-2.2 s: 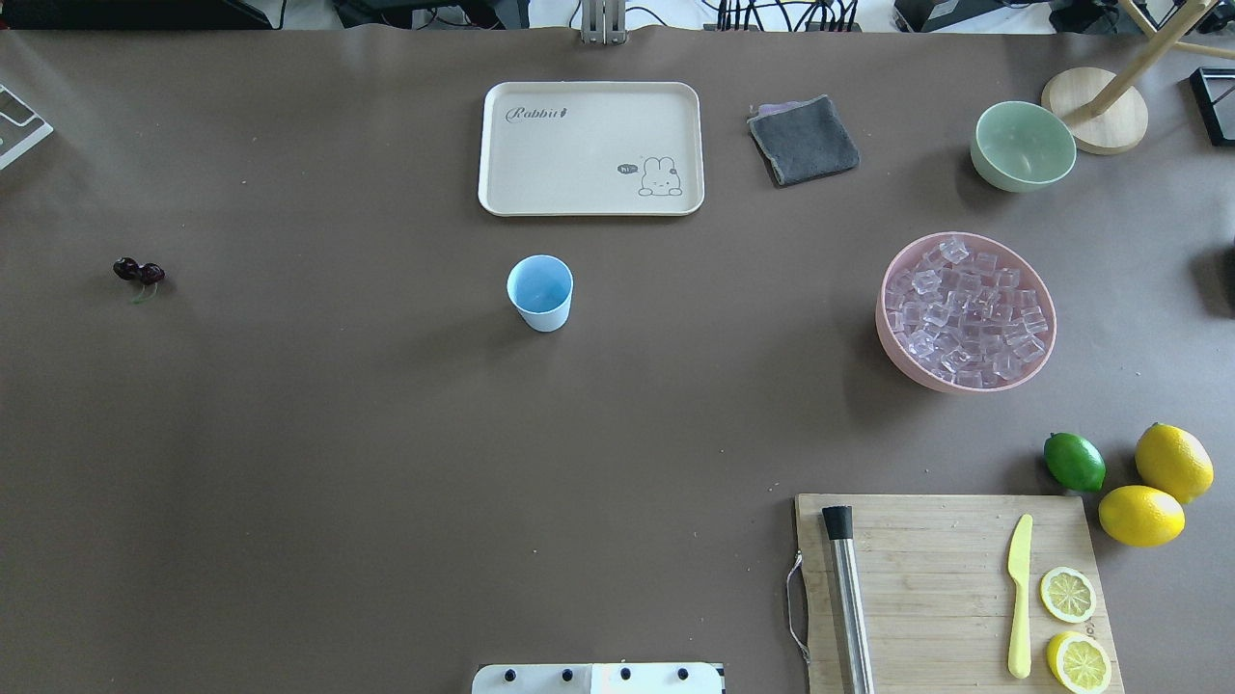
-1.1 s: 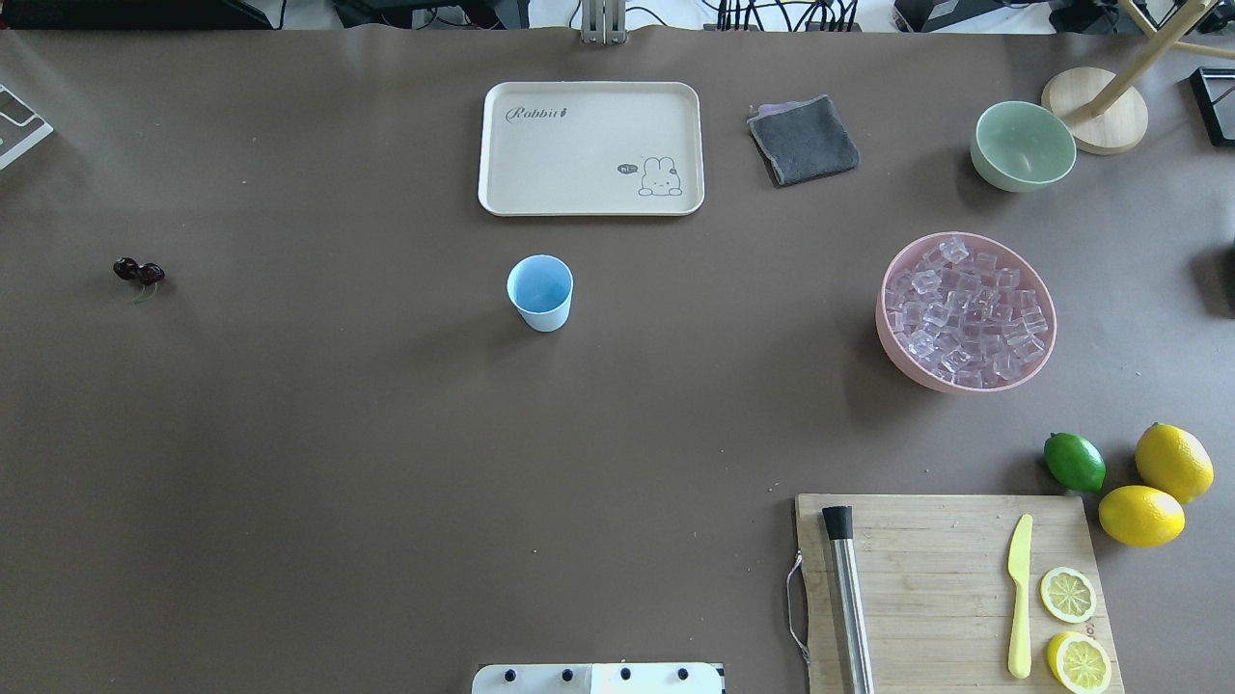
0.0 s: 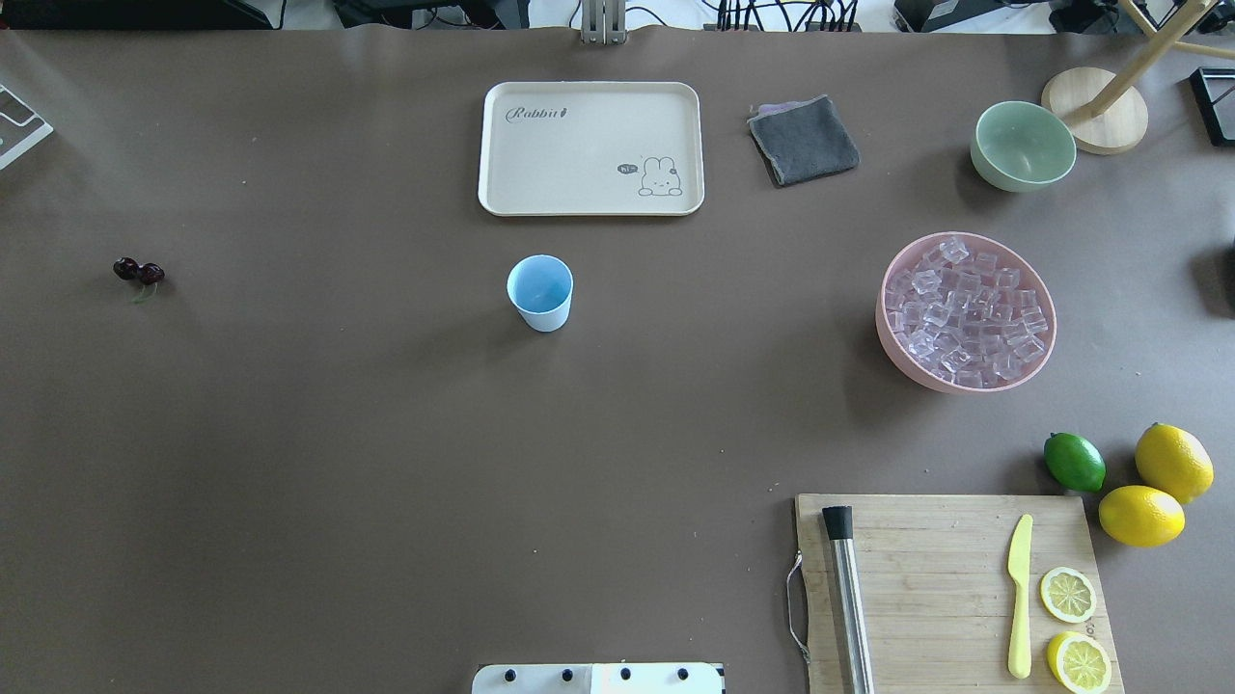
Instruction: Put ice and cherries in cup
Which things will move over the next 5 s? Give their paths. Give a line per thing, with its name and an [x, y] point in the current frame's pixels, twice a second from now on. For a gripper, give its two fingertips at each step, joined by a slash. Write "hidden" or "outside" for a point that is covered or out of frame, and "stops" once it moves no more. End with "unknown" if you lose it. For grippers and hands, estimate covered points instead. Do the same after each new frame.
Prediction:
robot's right gripper: outside [1216, 132]/outside [1065, 138]/[1140, 127] [954, 214]/[1024, 202] [906, 274]/[974, 261] [910, 300]/[978, 286] [919, 302]/[987, 288] [917, 291]/[986, 276] [914, 292]/[980, 274] [922, 290]/[968, 277] [937, 280]/[944, 278]

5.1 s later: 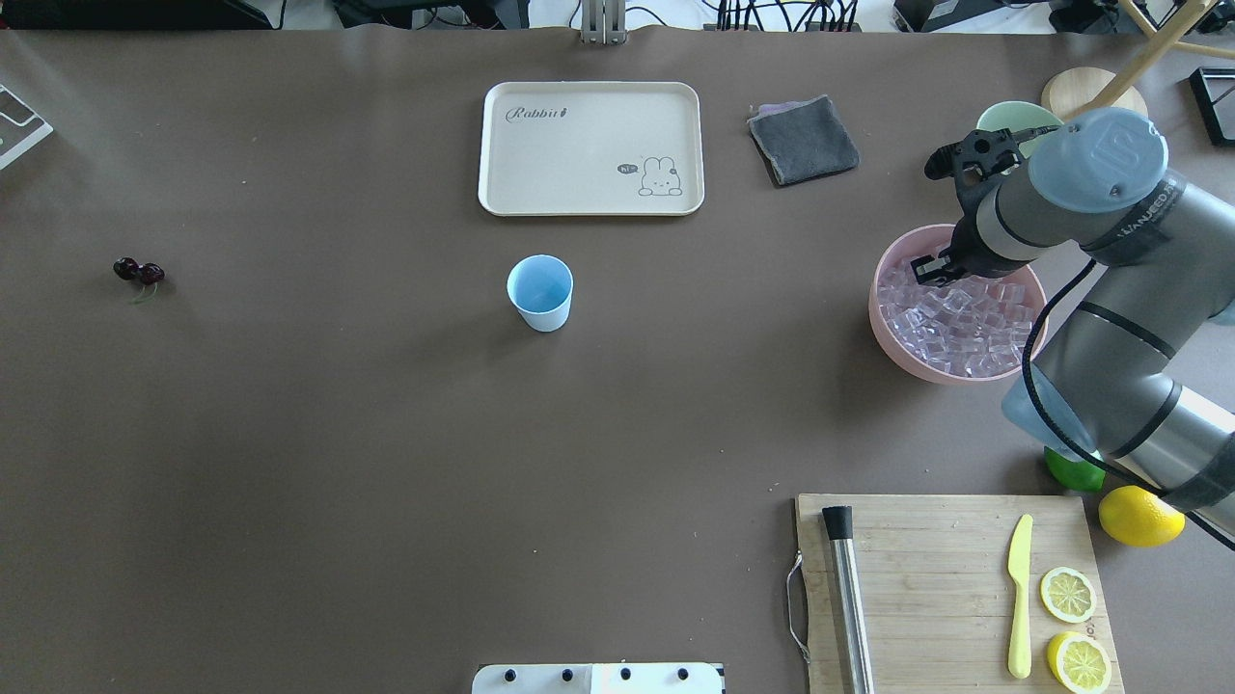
robot's right gripper: [939, 279]/[943, 278] [936, 274]/[937, 274] [915, 280]/[966, 268] [907, 290]/[980, 281] [910, 300]/[982, 291] [914, 304]/[964, 297] [913, 303]/[952, 297] [917, 292]/[949, 287] [934, 285]/[934, 285] [943, 260]/[943, 260] [934, 261]/[966, 258]

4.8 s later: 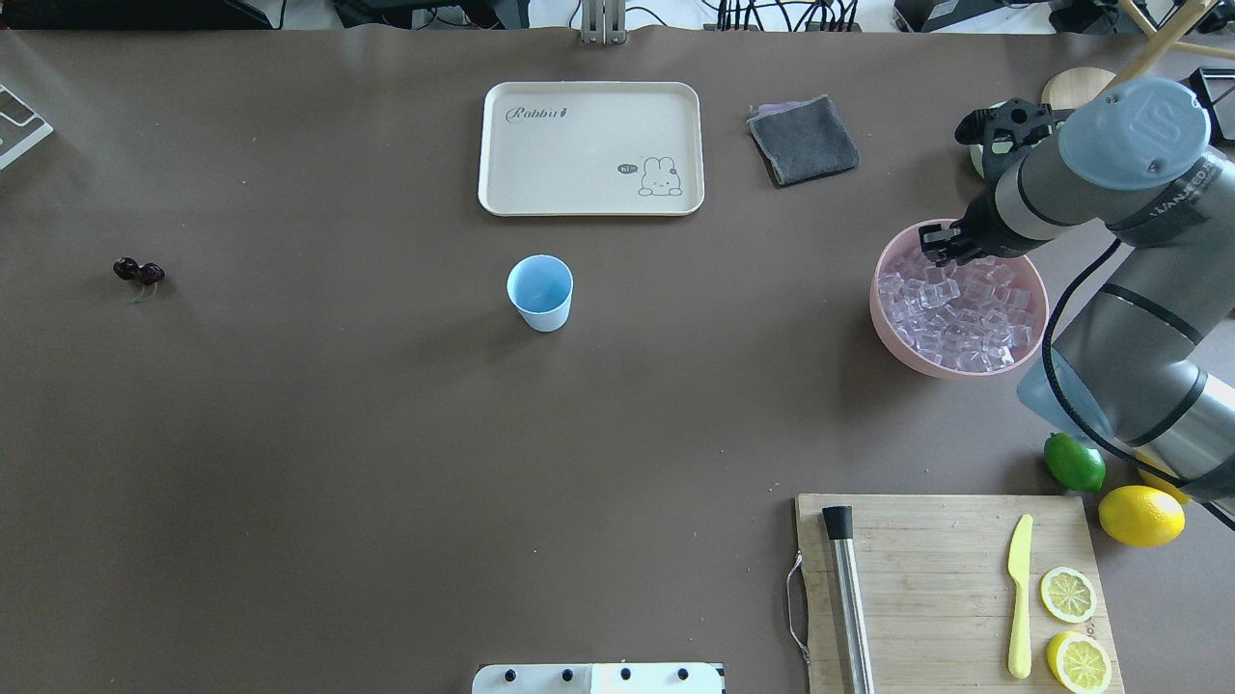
clear ice cube: [940, 293] [940, 293] [940, 293] [940, 298] [940, 303] [942, 293] [949, 265] [901, 189] [770, 160] [628, 181] [558, 221]
robot's right gripper: [939, 259]/[956, 257] [918, 270]/[985, 264] [917, 286]/[971, 280] [917, 293]/[974, 285] [926, 299]/[950, 296] [924, 294]/[947, 291] [934, 260]/[958, 258] [889, 184]/[914, 181] [753, 154]/[778, 151] [619, 165]/[643, 160] [538, 216]/[561, 210]

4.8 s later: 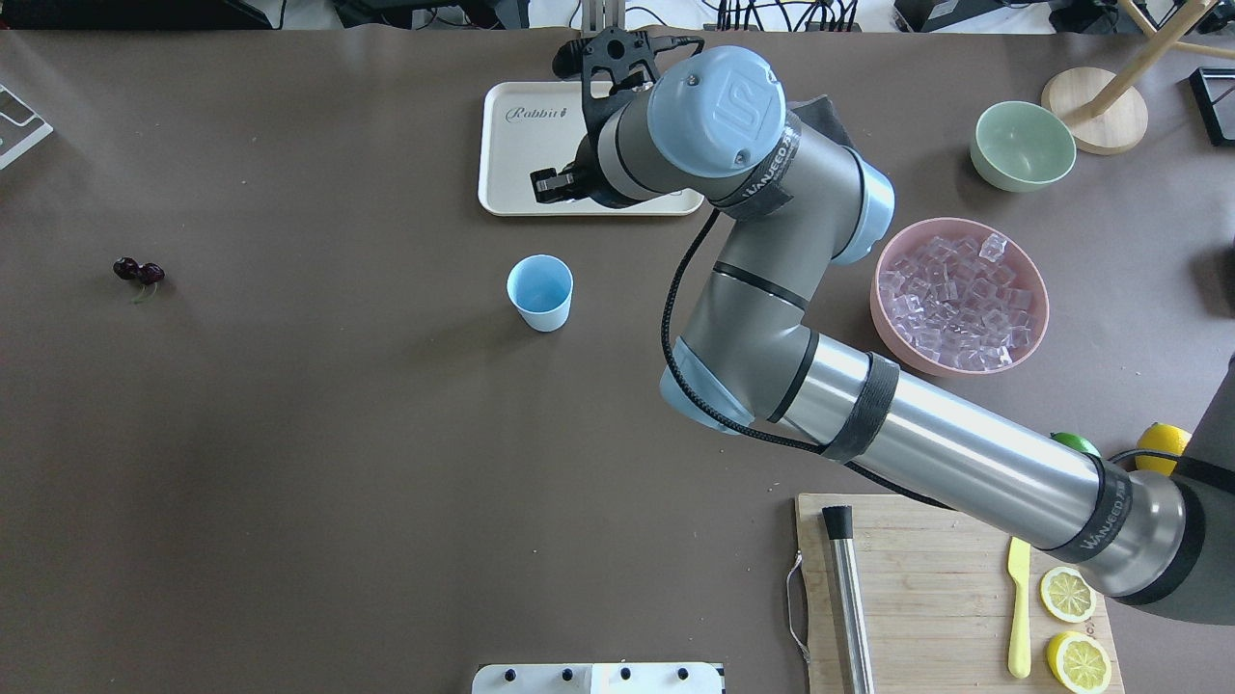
clear ice cube: [563, 199] [549, 253] [541, 289] stops
robot's right gripper: [563, 188]/[586, 183] [533, 250]/[555, 244] [518, 279]/[558, 267] [530, 252]/[601, 232] [639, 212]/[710, 195] [744, 178]/[819, 172] [872, 198]/[949, 198] [945, 213]/[1025, 222] [944, 211]/[1019, 233] [949, 225]/[1011, 245] [952, 231]/[1013, 251]

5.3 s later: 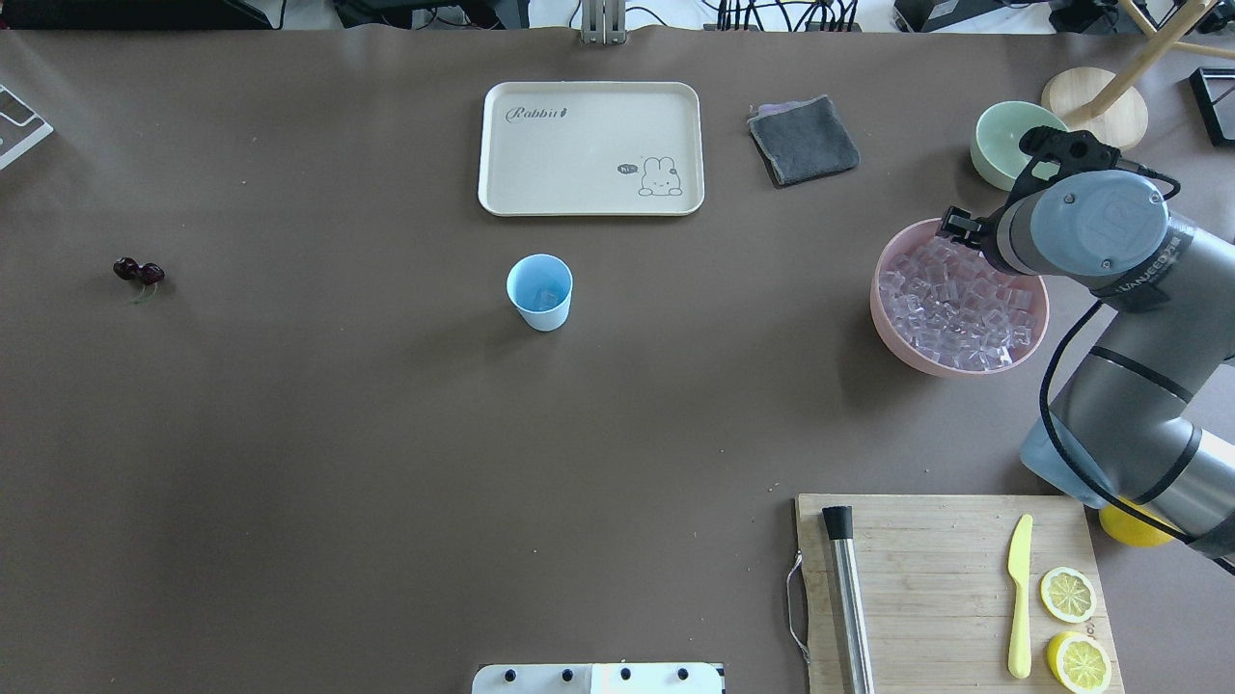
robot's right gripper: [959, 235]/[1017, 255] [968, 240]/[1026, 260] [974, 243]/[1018, 259] [977, 243]/[994, 249] [974, 217]/[991, 224] [858, 154]/[876, 160] [705, 135]/[724, 140] [606, 202]/[624, 204] [553, 253]/[570, 253] [531, 273]/[549, 270] [521, 271]/[555, 266]

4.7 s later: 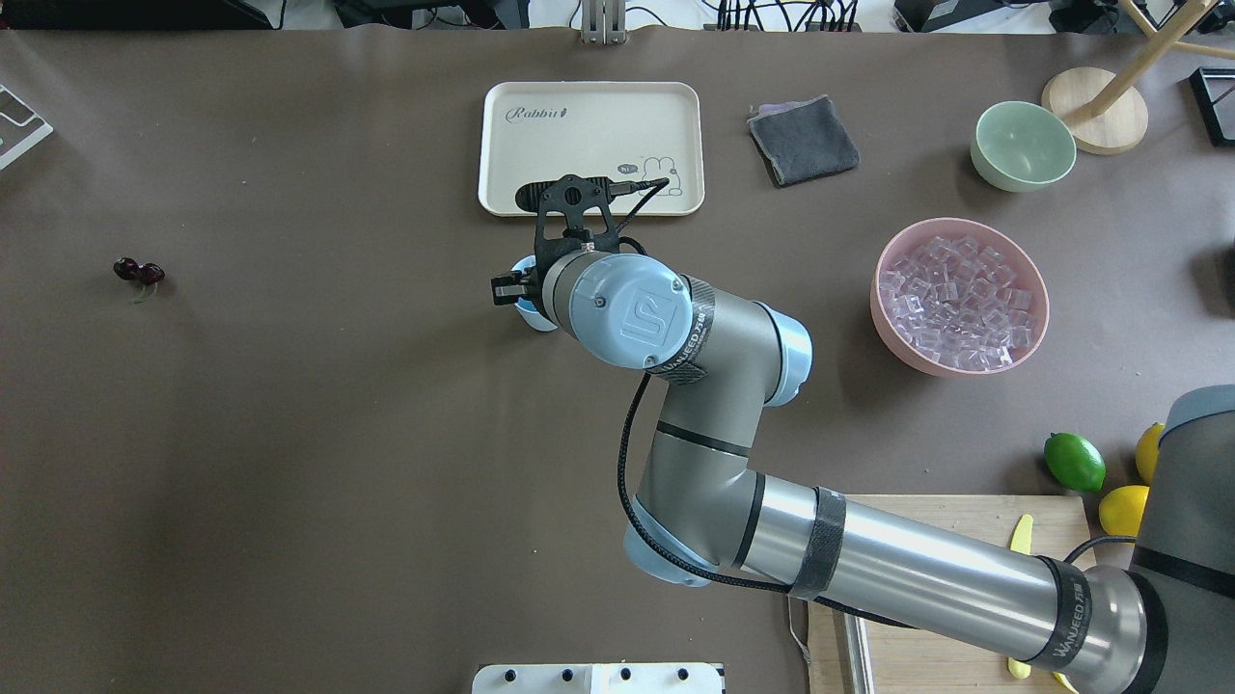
robot's right gripper: [531, 273]/[549, 271] [510, 266]/[565, 259] [567, 225]/[640, 215] [743, 178]/[817, 172] [916, 213]/[989, 200] [1006, 275]/[1079, 259] [999, 315]/[1056, 298] [973, 331]/[1028, 312] [959, 337]/[1008, 315] [970, 331]/[1018, 308] [971, 333]/[1017, 311]

